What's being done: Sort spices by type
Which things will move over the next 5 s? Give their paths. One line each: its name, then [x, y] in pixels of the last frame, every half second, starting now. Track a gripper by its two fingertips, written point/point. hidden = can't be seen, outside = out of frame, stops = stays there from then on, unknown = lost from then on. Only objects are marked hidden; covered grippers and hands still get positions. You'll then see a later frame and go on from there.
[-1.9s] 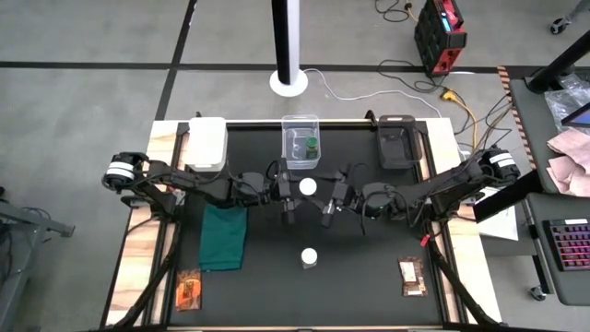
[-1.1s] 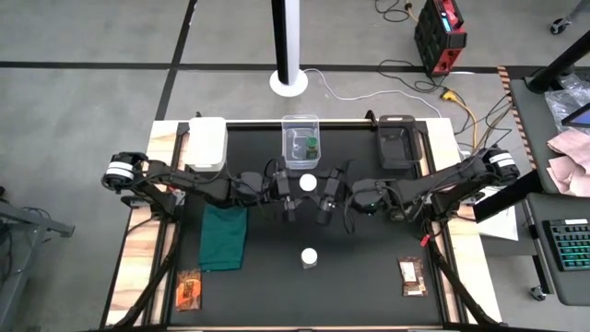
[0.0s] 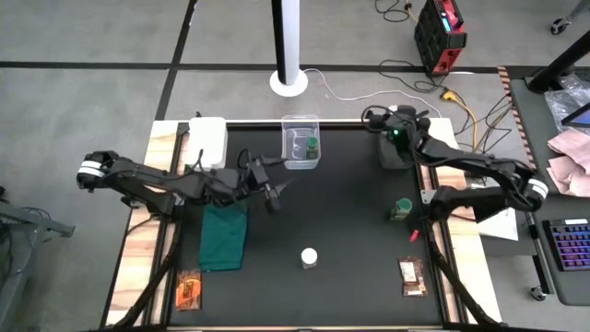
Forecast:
clear spice jar with white lid: [392, 115] hidden hidden hidden hidden hidden hidden [395, 132] stops
right gripper: [396, 114]/[385, 120] [402, 123]/[389, 127] [402, 128]/[389, 133] [402, 129]/[389, 134] [402, 129]/[389, 134] [403, 128]/[390, 132] [402, 127]/[388, 131] [403, 132]/[388, 134] [403, 132]/[387, 133] stops

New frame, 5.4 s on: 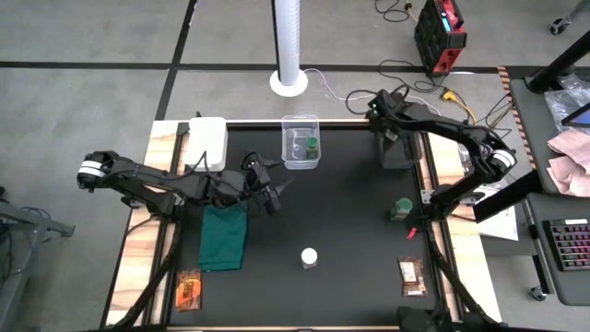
left gripper: [287, 161]/[294, 179] [287, 161]/[294, 179] [287, 161]/[294, 179] [287, 161]/[294, 179] [287, 161]/[294, 179] [288, 162]/[294, 181] [275, 183]/[281, 200] [264, 198]/[267, 216] [251, 217]/[249, 235] [233, 243]/[224, 259] [215, 269]/[199, 284]
right gripper: [403, 130]/[387, 126] [403, 130]/[387, 126] [405, 129]/[389, 126] [406, 129]/[389, 127] [407, 129]/[387, 127] [407, 130]/[386, 132] [381, 144]/[368, 156] [375, 170]/[367, 186] [371, 185]/[365, 204] [368, 183]/[363, 202] [366, 180]/[362, 200]

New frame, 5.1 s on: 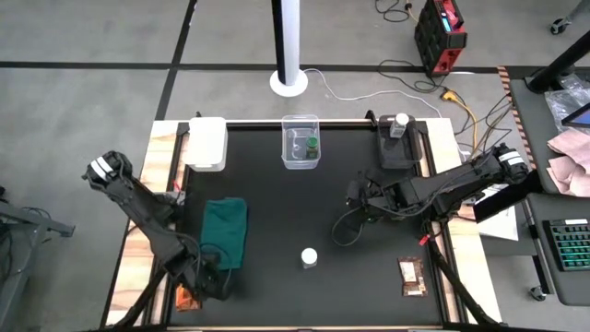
left gripper: [211, 274]/[195, 289] [203, 282]/[183, 293] [196, 286]/[181, 294] [191, 287]/[182, 292] [189, 288]/[183, 291] [189, 288]/[184, 292] [191, 290]/[186, 293] [202, 283]/[197, 286] [222, 235]/[219, 240] [234, 161]/[235, 165] [216, 139]/[219, 142]

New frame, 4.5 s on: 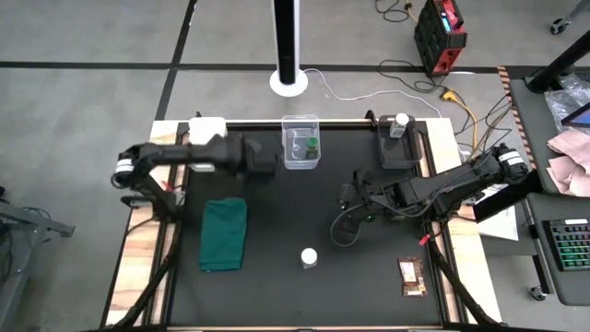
orange spice packet: hidden hidden [205, 134] [205, 141] [203, 144] [204, 145] [205, 147] [210, 147] stops
left gripper: [234, 157]/[235, 161] [215, 138]/[218, 140] [206, 132]/[211, 134] [207, 138]/[211, 140] [205, 140]/[210, 142] [205, 142]/[210, 144] [206, 143]/[212, 145] [203, 141]/[220, 148] [201, 139]/[220, 148] [212, 158]/[223, 171] [225, 180]/[227, 198]
right gripper: [358, 183]/[355, 202] [356, 183]/[354, 202] [355, 183]/[354, 202] [355, 183]/[353, 202] [355, 183]/[353, 202] [355, 183]/[353, 202] [355, 183]/[353, 202] [355, 183]/[353, 202] [355, 183]/[353, 202] [353, 188]/[353, 208] [352, 195]/[354, 214]

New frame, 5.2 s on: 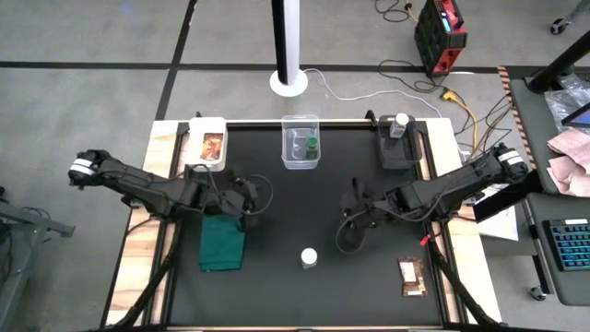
clear spice jar with white lid: [309, 258] [309, 258] [309, 258] [309, 258] [309, 256] [309, 255] [319, 253] [322, 243] [321, 233] [320, 227] [319, 210]
left gripper: [230, 187]/[229, 207] [233, 189]/[231, 208] [235, 191]/[234, 210] [238, 192]/[236, 211] [241, 191]/[239, 210] [272, 201]/[271, 219] [292, 218]/[283, 237] [311, 226]/[298, 245] [318, 223]/[307, 241] [317, 217]/[311, 234] [313, 202]/[313, 218]
right gripper: [351, 197]/[354, 217] [335, 215]/[339, 235] [318, 234]/[324, 253] [305, 248]/[311, 267] [305, 250]/[311, 265] [306, 248]/[312, 263] [316, 245]/[322, 261] [321, 235]/[324, 252] [322, 225]/[321, 242] [322, 218]/[321, 236] [323, 201]/[322, 222]

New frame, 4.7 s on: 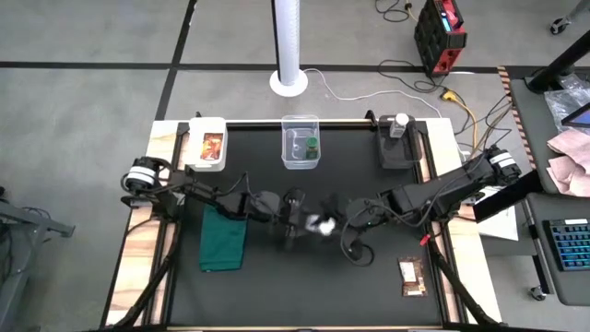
clear spice jar with white lid: [320, 224] [318, 201] [319, 199] [321, 199] [333, 181] [349, 159] [369, 146] [394, 138] [394, 145] stops
left gripper: [316, 215]/[313, 231] [312, 193]/[313, 209] [311, 191]/[313, 207] [311, 190]/[313, 210] [308, 189]/[312, 210] [305, 190]/[310, 210] [300, 189]/[307, 209] [294, 188]/[302, 207] [294, 184]/[302, 203] [301, 181]/[304, 201] [286, 176]/[289, 193]
right gripper: [323, 215]/[321, 233] [323, 191]/[322, 214] [323, 188]/[323, 210] [322, 191]/[322, 209] [333, 173]/[336, 190] [348, 152]/[353, 168] [366, 141]/[376, 152] [386, 136]/[402, 140] [386, 143]/[402, 147] stops

